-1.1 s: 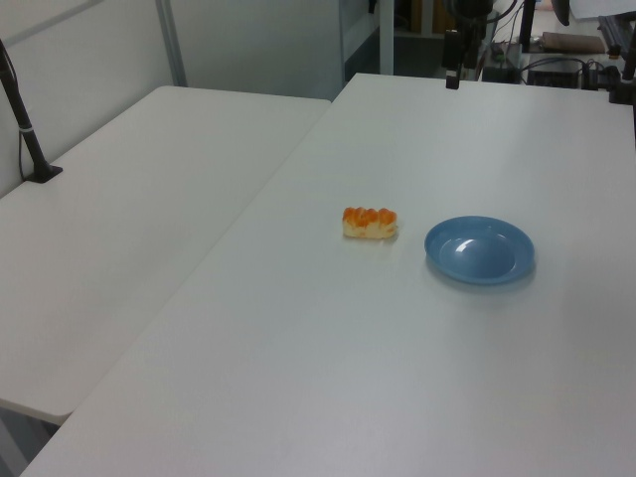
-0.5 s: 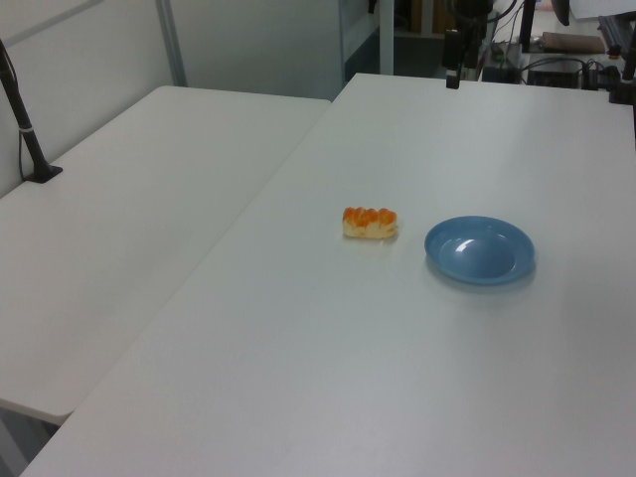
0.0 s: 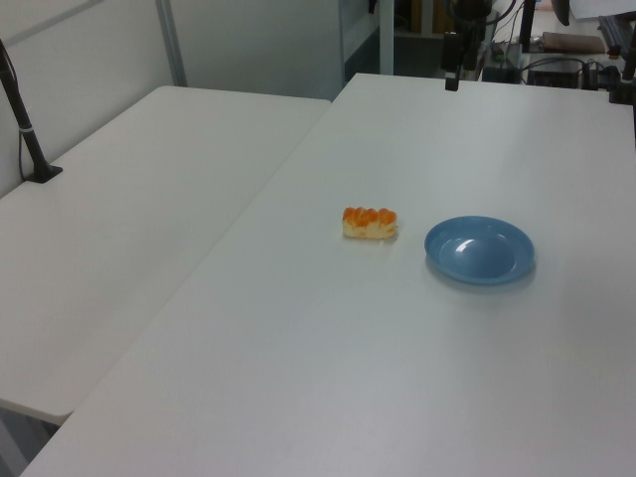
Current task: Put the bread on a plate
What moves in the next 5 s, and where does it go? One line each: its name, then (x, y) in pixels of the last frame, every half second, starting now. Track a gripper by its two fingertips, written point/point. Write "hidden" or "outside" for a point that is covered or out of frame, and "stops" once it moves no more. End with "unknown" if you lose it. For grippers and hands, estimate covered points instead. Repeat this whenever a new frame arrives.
golden bread roll: (370, 223) (370, 223) (370, 223) (370, 223) (370, 223) (370, 223) (365, 218) (409, 206) (457, 233) (464, 248) (465, 250)
gripper: (468, 70)/(451, 89) (445, 80)/(427, 99) (419, 108)/(402, 128) (390, 146)/(373, 168) (380, 188)/(366, 212) (374, 210)/(361, 234) (369, 219)/(360, 232) (400, 193)/(392, 205) (457, 234)/(453, 248) (463, 235)/(457, 255) (459, 200)/(449, 225)

